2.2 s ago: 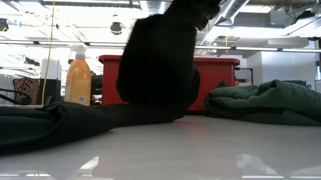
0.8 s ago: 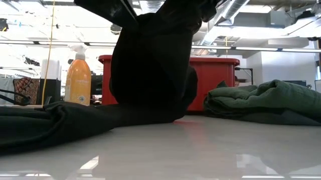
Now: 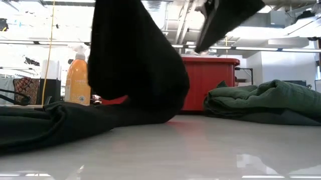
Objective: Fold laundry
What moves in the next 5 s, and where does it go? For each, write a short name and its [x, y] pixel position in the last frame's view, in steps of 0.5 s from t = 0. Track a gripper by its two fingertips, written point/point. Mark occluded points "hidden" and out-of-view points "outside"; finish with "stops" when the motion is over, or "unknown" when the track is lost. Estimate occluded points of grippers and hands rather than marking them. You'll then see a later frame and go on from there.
black garment: [103, 87] [100, 87] [100, 87] [97, 84] [90, 76] [223, 89] [181, 81] [138, 82] [114, 83] [138, 82] [163, 85]
right gripper: [198, 53]/[196, 50] [193, 37]/[191, 34] [193, 83]/[191, 80] [167, 104]/[166, 101] [147, 53]/[146, 50] outside outside outside outside outside outside

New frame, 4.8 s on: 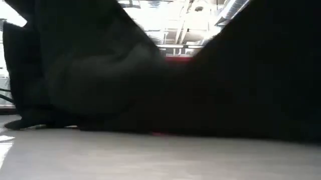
black garment: [166, 80] [160, 90] [162, 106] [163, 109] [162, 94] [160, 86] [168, 94] [178, 105] [176, 101] [176, 108] [176, 110]
left gripper: outside outside outside [64, 15]/[67, 13] outside outside outside [66, 40]/[69, 38] [69, 47]/[72, 46] [79, 57]/[82, 55] [71, 57]/[80, 48]
right gripper: outside outside outside [306, 75]/[309, 75] outside outside outside [286, 65]/[289, 66] [292, 69]/[295, 69] [278, 60]/[286, 60] [267, 64]/[268, 51]

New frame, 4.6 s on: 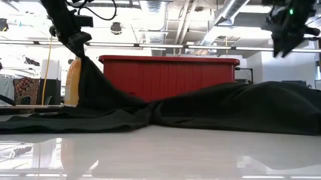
black garment: [176, 110] [176, 111] [176, 111] [171, 114] [166, 118] [166, 119] [140, 93] [150, 57] [157, 86] [163, 114] [163, 114]
left gripper: [82, 59]/[84, 57] [68, 56]/[79, 46] [49, 64]/[69, 40] outside outside outside outside outside outside outside outside
right gripper: [274, 57]/[283, 57] [266, 66]/[265, 49] [279, 84]/[262, 48] outside outside outside outside outside outside outside outside

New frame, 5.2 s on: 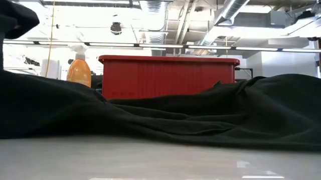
black garment: [163, 114] [163, 116] [158, 87] [153, 59] [150, 53] [150, 54] [152, 58] [157, 66] [160, 77] [158, 87] [155, 101]
left gripper: outside outside outside outside outside outside outside outside outside [5, 26]/[9, 26] [23, 37]/[29, 37]
right gripper: outside outside outside outside outside outside outside outside outside [303, 51]/[307, 51] [294, 66]/[299, 66]

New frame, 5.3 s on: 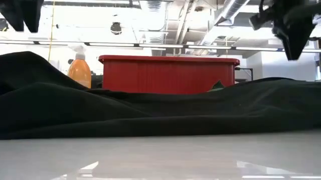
black garment: [155, 107] [155, 107] [155, 107] [155, 107] [155, 107] [158, 109] [158, 109] [158, 108] [159, 98] [160, 99] [160, 85]

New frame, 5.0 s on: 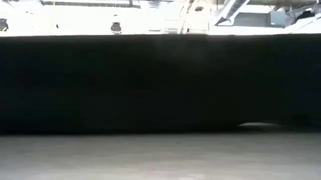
black garment: [160, 85] [162, 119] [163, 127] [163, 129] [163, 130] [163, 131] stops
left gripper: outside outside outside outside outside [83, 99]/[91, 96] [93, 105]/[101, 103] [82, 96]/[88, 94] [37, 63]/[41, 61] outside outside

